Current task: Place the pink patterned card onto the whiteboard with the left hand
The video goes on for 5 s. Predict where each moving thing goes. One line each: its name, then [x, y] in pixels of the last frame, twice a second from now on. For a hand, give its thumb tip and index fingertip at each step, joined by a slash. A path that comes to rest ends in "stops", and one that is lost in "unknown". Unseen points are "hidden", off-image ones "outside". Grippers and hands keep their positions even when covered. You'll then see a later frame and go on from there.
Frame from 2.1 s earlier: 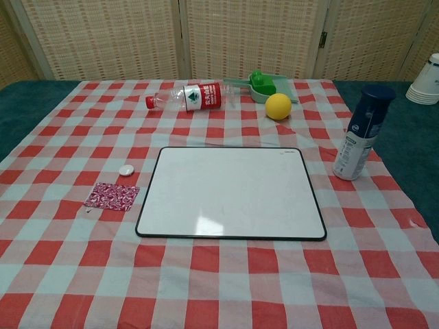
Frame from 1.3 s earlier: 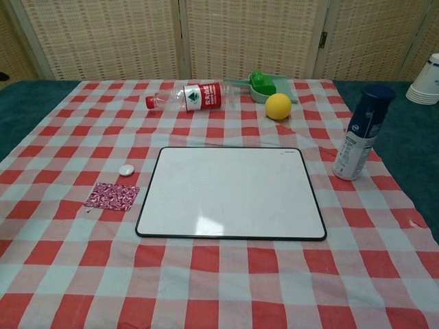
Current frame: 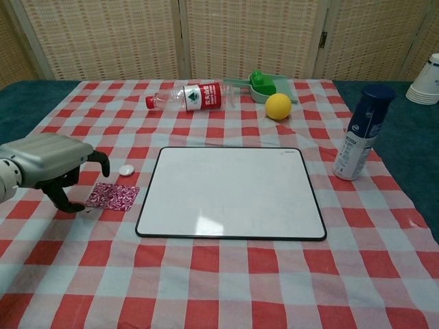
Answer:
pink patterned card: [112, 197] [112, 197] [112, 197] [112, 197] [113, 198] [122, 188] [161, 190] [190, 191] [202, 183] stops
left robot hand: [84, 207]/[106, 175] [96, 210]/[117, 178] [95, 211]/[116, 181] [98, 210]/[116, 184] [98, 209]/[113, 184] [105, 198]/[120, 175] [144, 200]/[157, 177] [174, 199]/[189, 173] [185, 190]/[203, 157] [132, 169]/[148, 142] [113, 168]/[125, 146]

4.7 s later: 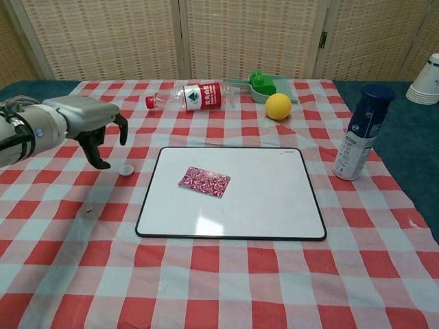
white round magnet: [126, 170] [126, 170] [126, 170] [126, 170] [126, 170] [126, 170] [126, 171] [127, 169] [154, 165] [184, 171] [201, 173]
left robot hand: [109, 166]/[123, 144] [115, 169]/[126, 147] [117, 173]/[126, 151] [118, 177]/[125, 157] [124, 178]/[129, 161] [125, 178]/[129, 163] [125, 178]/[128, 164] [126, 176]/[128, 163] [153, 173]/[156, 159] [183, 179]/[186, 164] [200, 181]/[203, 166]

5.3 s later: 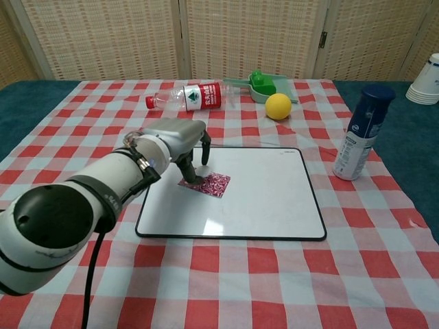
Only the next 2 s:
white round magnet: [202, 171] [206, 175] [207, 179] stops
left robot hand: [202, 180]/[204, 164] [204, 183]/[206, 168] [205, 184]/[215, 152] [185, 167]/[195, 136] [127, 137]/[140, 96]

